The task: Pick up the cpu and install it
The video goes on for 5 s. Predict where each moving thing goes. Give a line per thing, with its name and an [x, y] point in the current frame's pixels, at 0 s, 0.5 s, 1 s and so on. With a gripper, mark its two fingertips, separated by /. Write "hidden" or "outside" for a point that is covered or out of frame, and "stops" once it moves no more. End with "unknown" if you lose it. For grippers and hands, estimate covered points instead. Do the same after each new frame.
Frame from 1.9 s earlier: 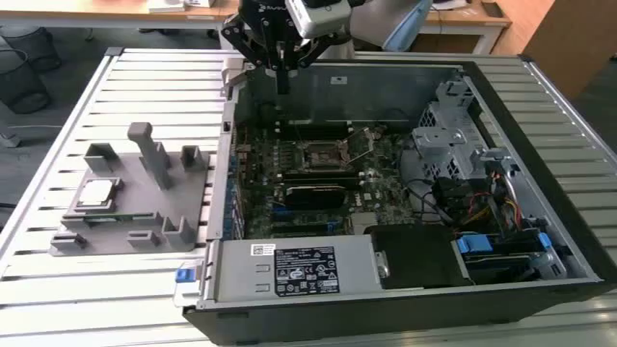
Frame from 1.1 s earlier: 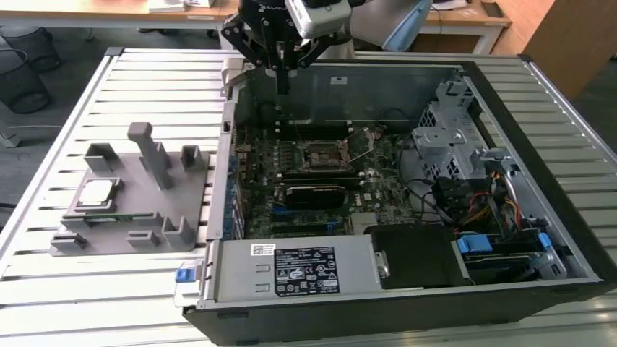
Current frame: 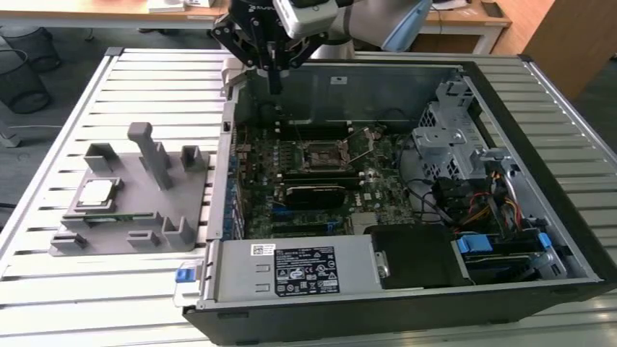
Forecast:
gripper: [277, 96]/[276, 96] [273, 96]/[273, 96] [269, 96]/[269, 96] [266, 96]/[265, 96] [261, 96]/[261, 96] [257, 96]/[256, 96] [252, 97]/[252, 97] [247, 97]/[247, 97] [242, 97]/[241, 97] [236, 97]/[235, 97] [231, 97]/[231, 97]

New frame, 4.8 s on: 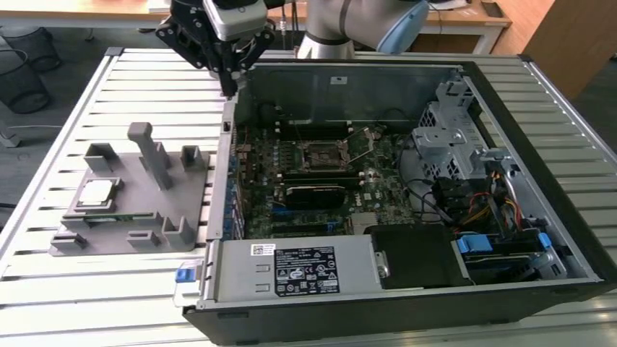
gripper: [233, 97]/[232, 97] [228, 97]/[228, 97] [224, 98]/[223, 98] [219, 98]/[219, 98] [214, 98]/[214, 98] [210, 98]/[209, 98] [205, 99]/[204, 99] [200, 99]/[199, 99] [195, 99]/[195, 99] [191, 99]/[191, 99] [187, 100]/[187, 100]

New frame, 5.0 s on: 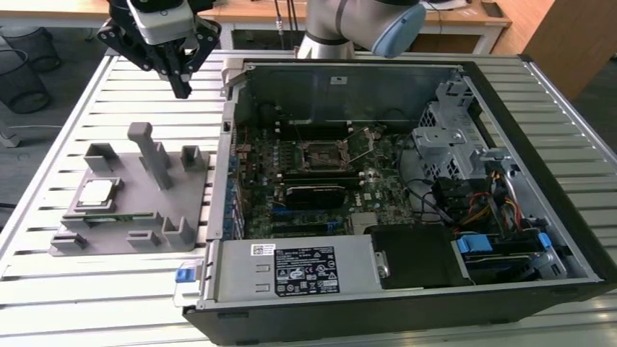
gripper: [187, 100]/[187, 100] [183, 100]/[182, 100] [178, 100]/[178, 100] [174, 100]/[174, 100] [170, 100]/[169, 100] [165, 100]/[165, 100] [161, 101]/[160, 101] [156, 101]/[155, 101] [151, 101]/[151, 101] [147, 101]/[147, 101] [142, 101]/[142, 101]

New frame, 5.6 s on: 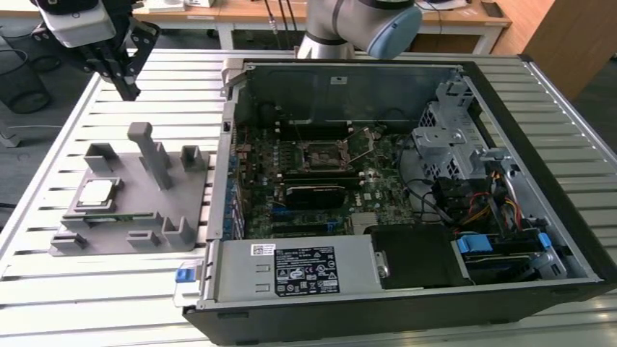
gripper: [136, 102]/[136, 102] [131, 102]/[131, 102] [126, 102]/[125, 102] [121, 102]/[120, 102] [115, 102]/[115, 102] [112, 103]/[111, 103] [108, 103]/[107, 103] [104, 103]/[103, 103] [100, 103]/[99, 103] [96, 104]/[96, 104] [93, 104]/[92, 104]

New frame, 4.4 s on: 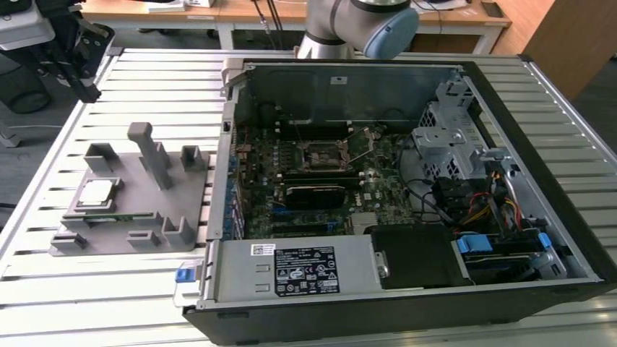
gripper: [97, 104]/[97, 104] [94, 104]/[93, 104] [90, 104]/[90, 104] [86, 105]/[86, 105] [83, 105]/[82, 105] [79, 105]/[78, 105] [75, 105]/[75, 105] [72, 106]/[71, 106] [68, 106]/[68, 106] [65, 106]/[64, 106] [61, 107]/[61, 107]

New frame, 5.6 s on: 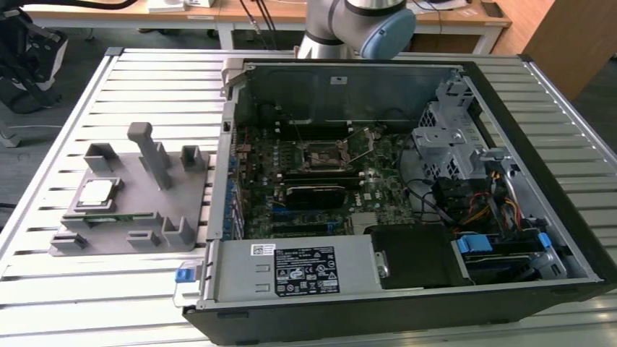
gripper: [57, 107]/[57, 107] [54, 108]/[54, 108] [50, 108]/[50, 108] [47, 108]/[46, 108] [43, 109]/[43, 109] [43, 109]/[42, 109] stops

